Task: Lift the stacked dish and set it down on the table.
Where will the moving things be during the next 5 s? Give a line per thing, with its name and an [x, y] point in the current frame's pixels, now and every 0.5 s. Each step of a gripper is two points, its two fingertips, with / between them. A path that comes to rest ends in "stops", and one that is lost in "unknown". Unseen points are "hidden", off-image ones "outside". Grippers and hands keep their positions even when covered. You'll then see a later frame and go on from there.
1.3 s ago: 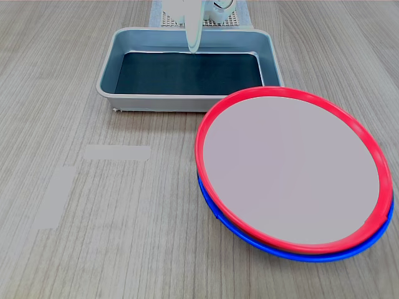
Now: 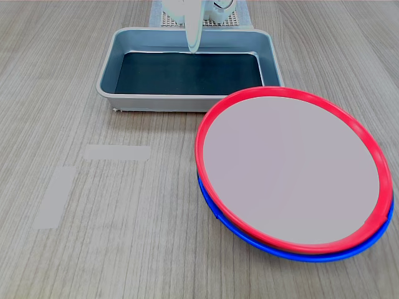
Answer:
red-rimmed white dish: [294, 170] [294, 170] [294, 170] [294, 170] [294, 170] [296, 170] [297, 163] [283, 126] [236, 114] [137, 142] [99, 158]
white robot gripper: [194, 52]/[193, 48] [193, 54]/[192, 50] [203, 60]/[217, 59] [216, 73]/[240, 75] [230, 98]/[257, 102] [233, 115]/[261, 120] [230, 116]/[254, 118] [219, 84]/[234, 83] [187, 75]/[194, 73] [123, 101]/[124, 100] [97, 115]/[96, 115]

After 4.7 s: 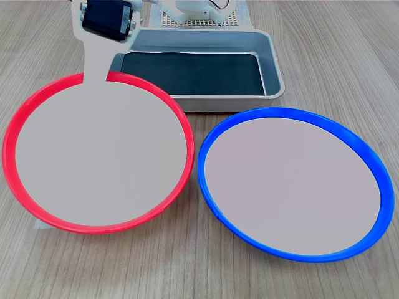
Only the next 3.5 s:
red-rimmed white dish: [98, 153] [100, 161] [102, 169] [96, 169] stops
white robot gripper: [97, 111]/[95, 111] [97, 118]/[96, 117] [97, 125]/[97, 124] [82, 126]/[81, 127] [99, 86]/[100, 86] [164, 41]/[163, 36] [187, 53]/[186, 49] [193, 53]/[191, 49]

